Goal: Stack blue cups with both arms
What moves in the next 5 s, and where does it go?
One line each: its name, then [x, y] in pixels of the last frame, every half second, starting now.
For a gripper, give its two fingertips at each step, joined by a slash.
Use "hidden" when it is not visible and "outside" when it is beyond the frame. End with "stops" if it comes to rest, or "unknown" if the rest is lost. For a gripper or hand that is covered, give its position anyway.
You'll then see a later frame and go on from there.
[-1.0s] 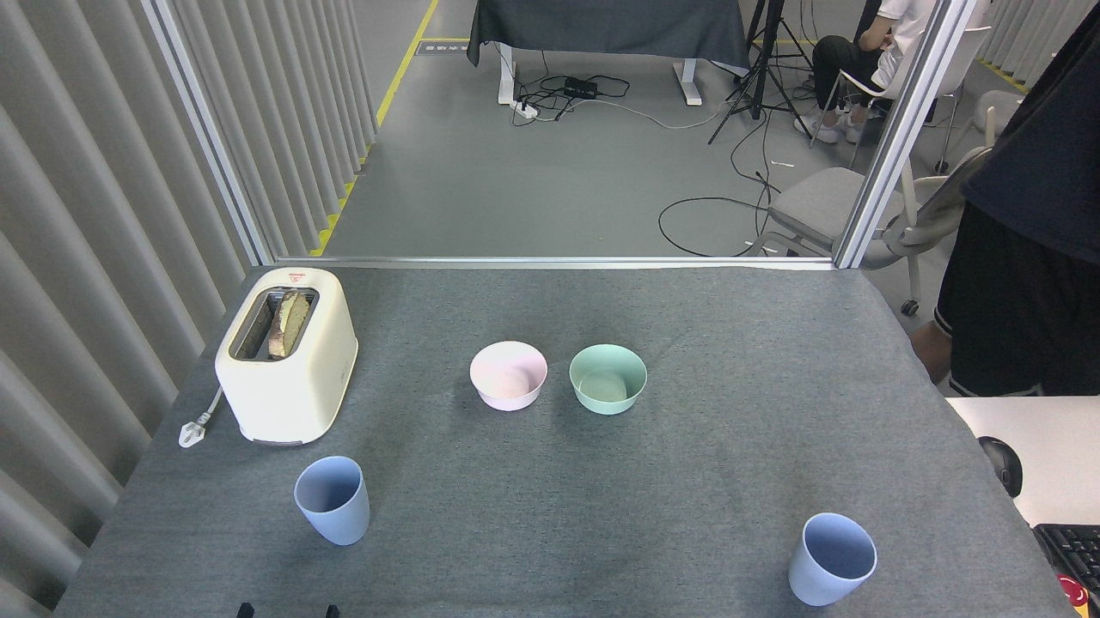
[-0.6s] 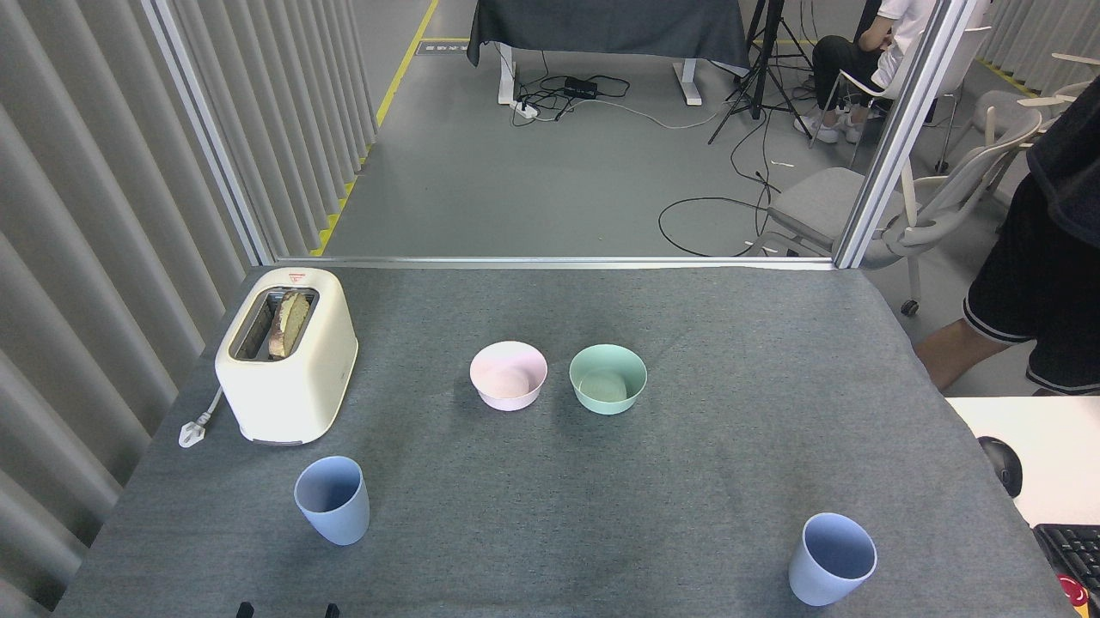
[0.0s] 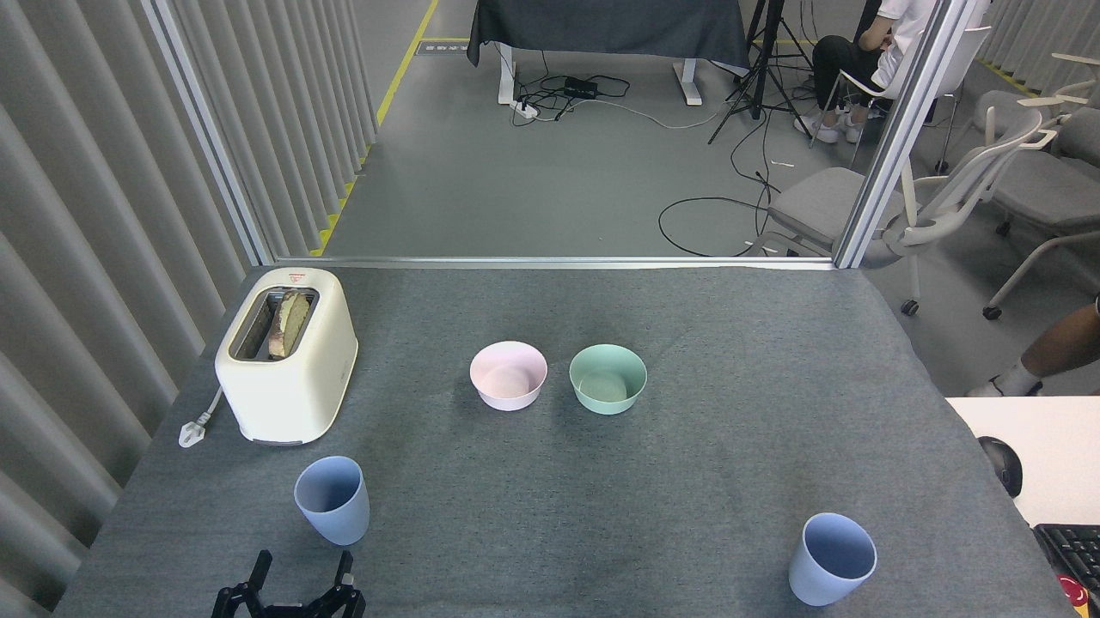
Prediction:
blue cup: [333, 500] [333, 499] [333, 494] [339, 482] [459, 477] [551, 527] [547, 538] stops
robot's left gripper: [283, 554]/[356, 557] [302, 511]/[371, 514] [311, 491]/[378, 493] [337, 478]/[379, 480] [459, 454]/[504, 471] [559, 513]/[604, 544] [537, 520]/[598, 557] [525, 545]/[588, 582] [406, 614]/outside outside outside
robot's right gripper: outside outside outside outside outside outside outside outside outside [882, 604]/[806, 604] [868, 566]/[795, 568]

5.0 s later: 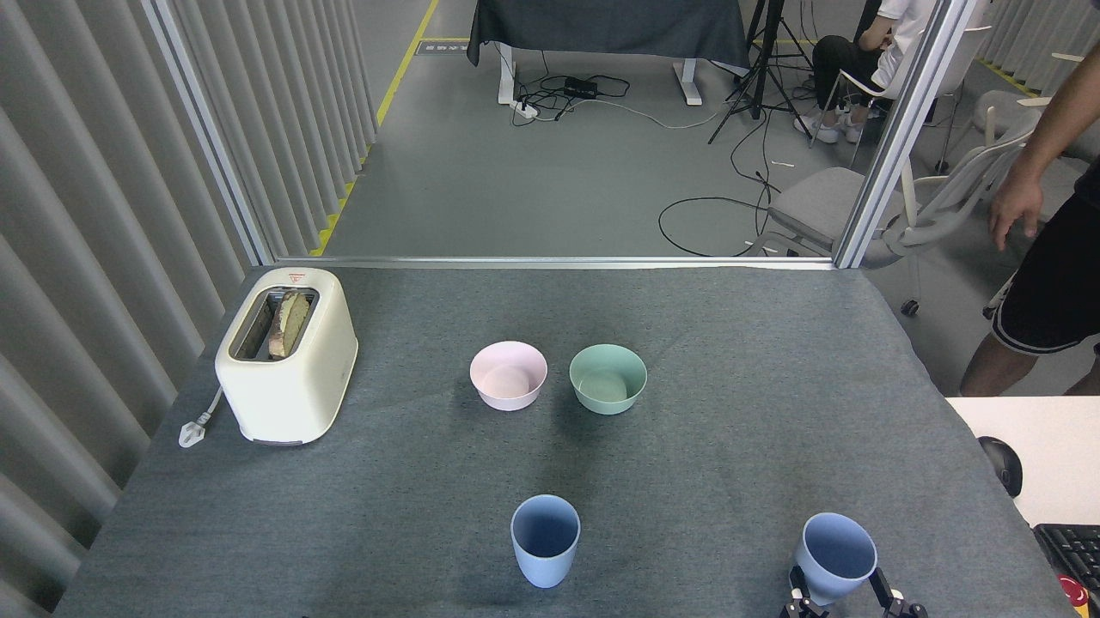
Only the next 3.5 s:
blue cup: [832, 560] [835, 556] [706, 458] [553, 437] [543, 484] [546, 494] [547, 517] [547, 518]
robot's right gripper: [867, 563]/[794, 565] [849, 532]/[796, 535] [791, 453]/[744, 458] [560, 407]/[510, 431] [554, 456]/[503, 482] [560, 467]/[506, 495] [571, 469]/[500, 505] [756, 436]/[680, 449]

